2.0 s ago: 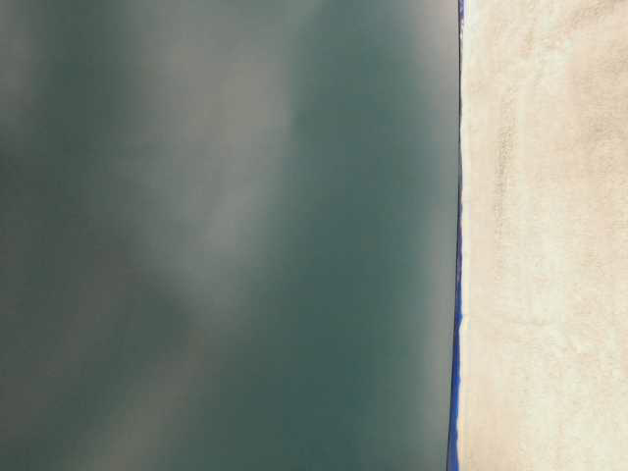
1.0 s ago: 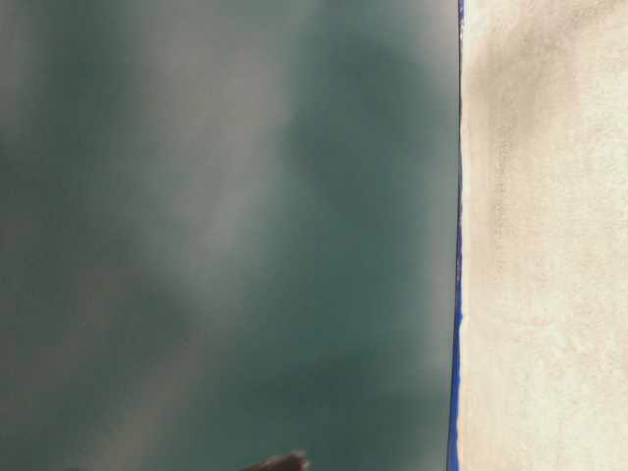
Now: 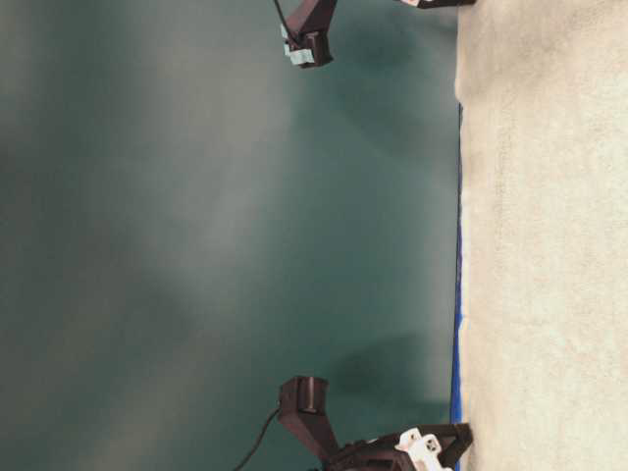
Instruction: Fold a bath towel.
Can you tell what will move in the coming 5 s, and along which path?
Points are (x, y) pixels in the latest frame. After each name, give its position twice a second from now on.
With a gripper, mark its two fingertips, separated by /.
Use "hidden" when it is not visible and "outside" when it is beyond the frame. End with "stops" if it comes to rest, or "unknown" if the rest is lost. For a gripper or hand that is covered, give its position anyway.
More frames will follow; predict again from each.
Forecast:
pale green bath towel: (554, 235) (558, 235) (561, 235) (564, 235) (604, 233) (614, 240) stops

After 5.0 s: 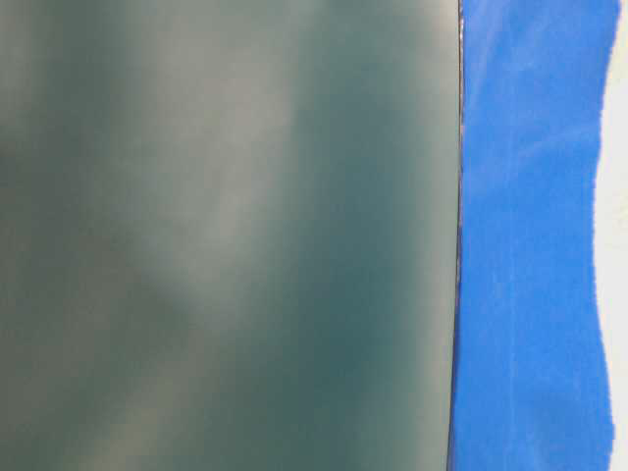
pale green bath towel: (614, 240) (567, 236) (445, 246) (347, 250) (333, 240) (428, 250) (539, 227) (557, 212) (564, 206) stops
right gripper: outside outside (226, 17)/(230, 8) outside outside outside (404, 116)/(404, 106) (405, 112)/(404, 104) outside outside outside

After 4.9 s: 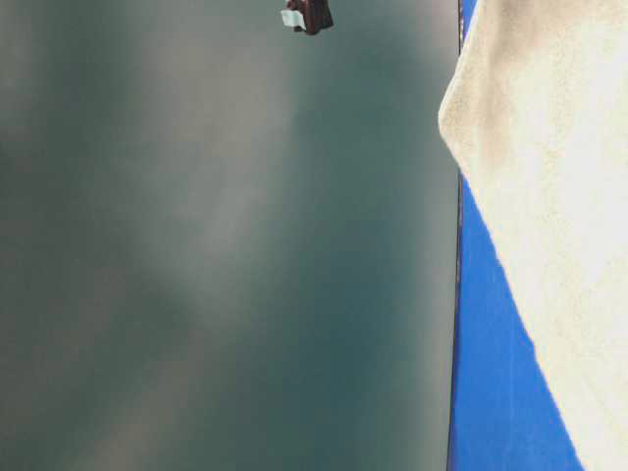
pale green bath towel: (564, 206) (564, 206) (557, 201) (572, 253) (579, 285) (576, 282) stops
right gripper: outside outside (484, 5)/(479, 1) (573, 236)/(571, 222) (626, 385)/(626, 364) (626, 393)/(626, 368) (465, 313)/(473, 291) (344, 247)/(356, 229) (355, 183)/(367, 166) (354, 124)/(365, 107) (326, 27)/(335, 20)

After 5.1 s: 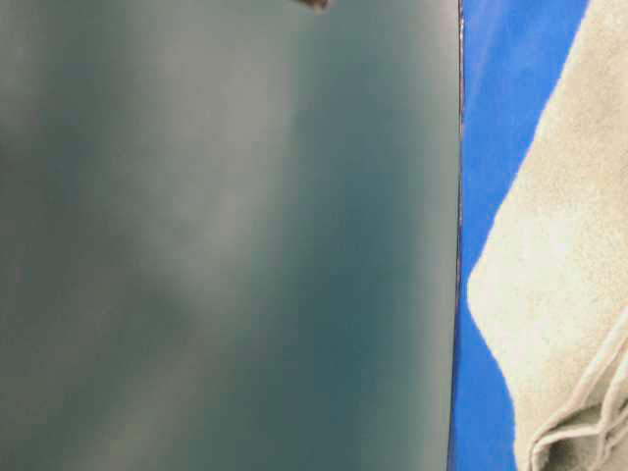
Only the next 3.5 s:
pale green bath towel: (574, 280) (535, 299) (549, 261) stops
left gripper: outside (412, 289)/(408, 253) (501, 144)/(490, 104) (518, 143)/(510, 133) (383, 167)/(376, 154) (147, 341)/(135, 327) outside outside

